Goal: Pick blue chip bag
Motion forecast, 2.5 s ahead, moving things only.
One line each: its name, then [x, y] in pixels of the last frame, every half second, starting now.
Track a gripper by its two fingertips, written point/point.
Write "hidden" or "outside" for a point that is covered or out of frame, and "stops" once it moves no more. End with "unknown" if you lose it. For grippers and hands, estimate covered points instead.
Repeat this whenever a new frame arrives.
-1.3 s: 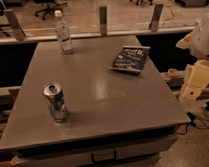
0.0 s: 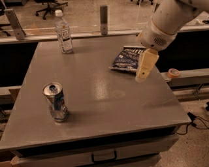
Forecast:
robot gripper with yellow fingers: [139, 81]/[137, 74] [133, 76]/[131, 69] [132, 75]/[130, 67] [133, 76]/[132, 67] [132, 75]/[131, 66] [130, 68]/[129, 64]

